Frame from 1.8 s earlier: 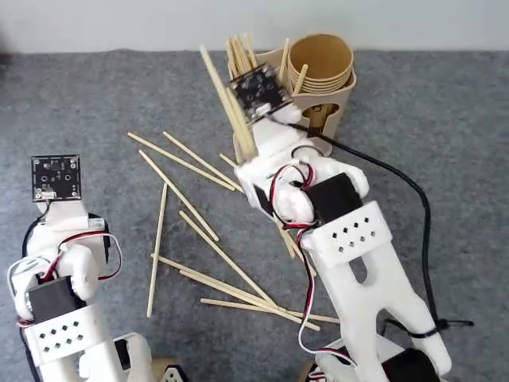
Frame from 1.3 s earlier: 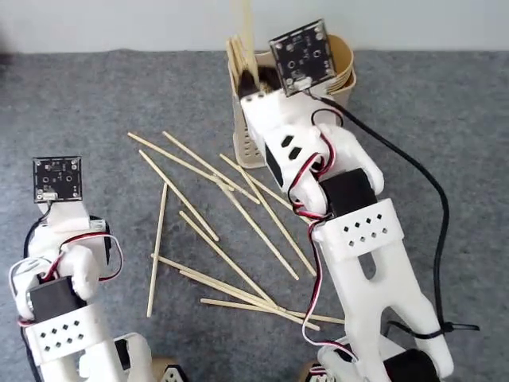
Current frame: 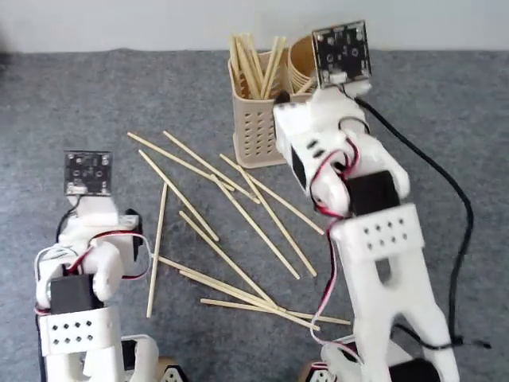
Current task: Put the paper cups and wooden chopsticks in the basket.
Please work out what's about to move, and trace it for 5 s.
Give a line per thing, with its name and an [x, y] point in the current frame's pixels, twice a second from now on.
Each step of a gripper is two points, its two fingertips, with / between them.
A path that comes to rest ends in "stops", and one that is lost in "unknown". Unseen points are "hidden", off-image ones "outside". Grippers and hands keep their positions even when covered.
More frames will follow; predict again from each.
wooden chopstick: [157, 250] [157, 250] [154, 249] [146, 228] [167, 146] [188, 63] [225, 52] [252, 73] [271, 105] stops
left gripper: [102, 226]/[134, 226] [131, 204]/[159, 210] [146, 203]/[166, 211] [157, 189]/[164, 193] [161, 104]/[170, 105] [165, 19]/[175, 18] [199, 1]/[211, 0] [191, 17]/[211, 14] [150, 45]/[183, 37] [33, 127]/[60, 110] [33, 158]/[56, 142]
right gripper: [282, 92]/[315, 88] [296, 193]/[324, 186] [327, 200]/[356, 197] [329, 206]/[358, 204] [333, 225]/[362, 225] [336, 244]/[367, 246] [336, 251]/[366, 253] [331, 253]/[361, 253] [323, 253]/[353, 251] [248, 256]/[272, 245] [209, 258]/[229, 244]

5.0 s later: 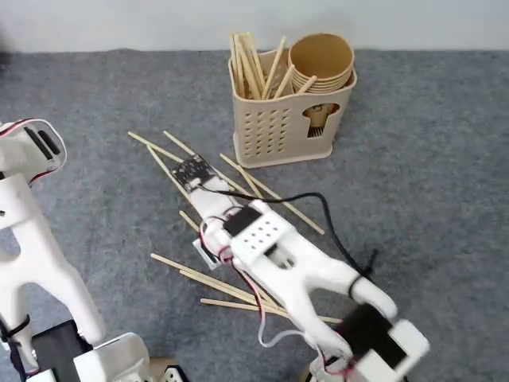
wooden chopstick: [229, 259] [228, 262] [227, 248] [254, 138] [262, 70] [262, 74] [277, 108] stops
left gripper: [33, 158]/[56, 142] [33, 158]/[56, 142] [34, 159]/[57, 143] [39, 169]/[62, 152] [45, 177]/[67, 160] [52, 179]/[74, 162] [82, 170]/[104, 154] [134, 158]/[155, 142] [152, 156]/[169, 143] [163, 151]/[175, 142] [176, 151]/[184, 145]
right gripper: [209, 258]/[229, 244] [207, 266]/[223, 253] [219, 244]/[226, 239] [246, 134]/[257, 131] [254, 38]/[265, 36] [250, 26]/[273, 24] [264, 57]/[296, 51] [295, 141]/[321, 139] [309, 191]/[326, 193] [310, 196]/[327, 197] [310, 198]/[327, 199]

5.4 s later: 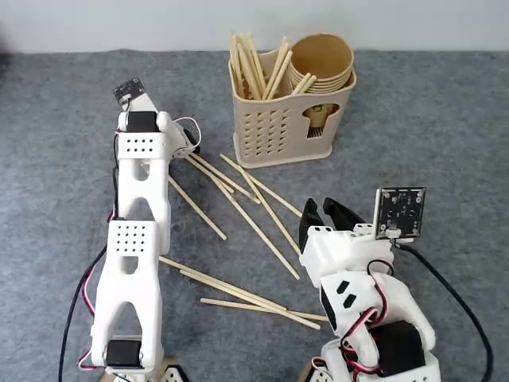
wooden chopstick: [185, 196] [181, 198] [178, 200] [178, 200] [176, 201] [166, 207] stops
wooden chopstick: [186, 157] [168, 162] [154, 165] [155, 165] [154, 166] [150, 170] [155, 162] [155, 117] [154, 70] [210, 62] [255, 60]
wooden chopstick: [211, 169] [192, 176] [178, 182] [181, 181] [176, 182] [157, 187] [166, 185] [179, 181] stops
wooden chopstick: [255, 227] [250, 232] [245, 236] [245, 236] [241, 242] [227, 265] stops
left gripper: [188, 158]/[196, 152] [167, 161]/[175, 156] [149, 166]/[161, 160] [149, 177]/[173, 167] [153, 182]/[174, 173] [150, 177]/[158, 174] [156, 166]/[163, 163] [153, 116]/[160, 113] [150, 72]/[158, 68] [203, 36]/[212, 34] [246, 16]/[256, 15]

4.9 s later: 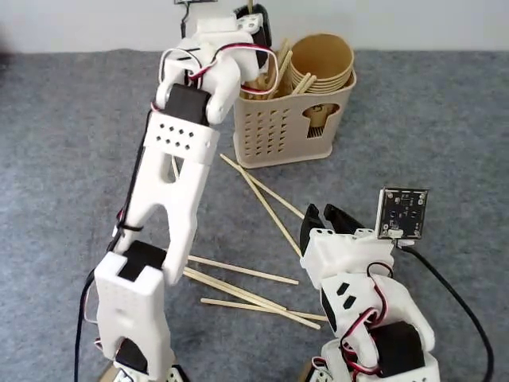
wooden chopstick: [254, 56] [256, 76] [278, 107] [278, 107] [278, 107] [278, 107] [278, 107] [278, 107] [278, 107] [278, 107] hidden
wooden chopstick: [272, 194] [272, 194] [272, 194] [272, 194] [272, 194] [272, 194] [258, 190] [244, 185] [231, 181] [226, 92] [254, 40]
left gripper: [246, 8]/[255, 6] [248, 49]/[259, 49] [232, 48]/[263, 47] [137, 88]/[169, 80] [83, 146]/[115, 135] [68, 201]/[97, 188] [76, 216]/[104, 203] [84, 232]/[111, 219] [91, 248]/[118, 234] [97, 254]/[122, 239] [103, 259]/[128, 244]
right gripper: [312, 204]/[328, 205] [311, 205]/[327, 206] [311, 205]/[327, 206] [309, 209]/[327, 208] [285, 224]/[307, 216] [256, 225]/[278, 213] [249, 215]/[267, 206] [243, 206]/[256, 198] [236, 196]/[244, 190] [224, 100]/[236, 95] [242, 6]/[257, 6]

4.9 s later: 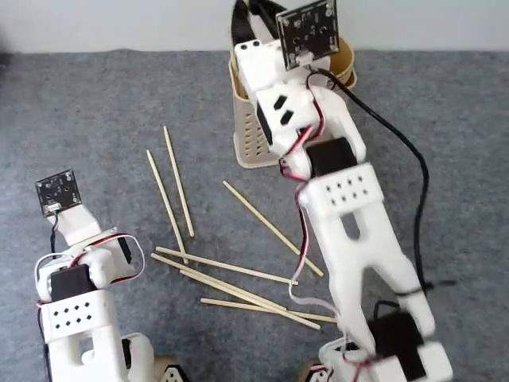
wooden chopstick: [179, 181] [179, 181] [179, 181] [179, 181] [179, 181] [179, 181] [175, 181] [168, 181] [162, 180] stops
wooden chopstick: [253, 33] [264, 85] [278, 107] stops
left gripper: [103, 259]/[128, 244] [103, 259]/[128, 244] [99, 252]/[125, 238] [107, 218]/[133, 208] [132, 178]/[157, 171] [156, 184]/[184, 180] [164, 183]/[182, 181] [161, 168]/[170, 167] [151, 154]/[163, 153] [149, 166]/[166, 164] [149, 185]/[169, 183]
right gripper: [240, 0]/[253, 0] [257, 46]/[282, 42] [266, 134]/[295, 125] [280, 212]/[306, 206] [304, 216]/[328, 213] stops

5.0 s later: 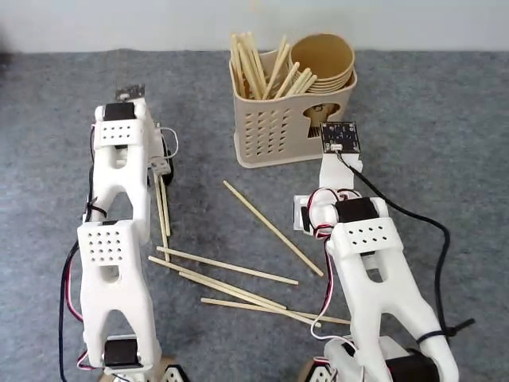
wooden chopstick: [160, 204] [161, 204] [168, 202] [175, 199] [175, 199] [170, 201] [163, 198] [155, 197] stops
wooden chopstick: [162, 180] [163, 181] [166, 178] [167, 175] [167, 175] [168, 175] [154, 138] [151, 79] [207, 60] [246, 70] [253, 83]
left gripper: [149, 185]/[169, 183] [156, 187]/[167, 187] [157, 165]/[169, 165] [155, 152]/[173, 152] [160, 186]/[181, 187] [163, 193]/[176, 194] [150, 157]/[159, 157] [150, 98]/[159, 96] [200, 47]/[210, 45] [220, 35]/[235, 33] [202, 48]/[227, 46]

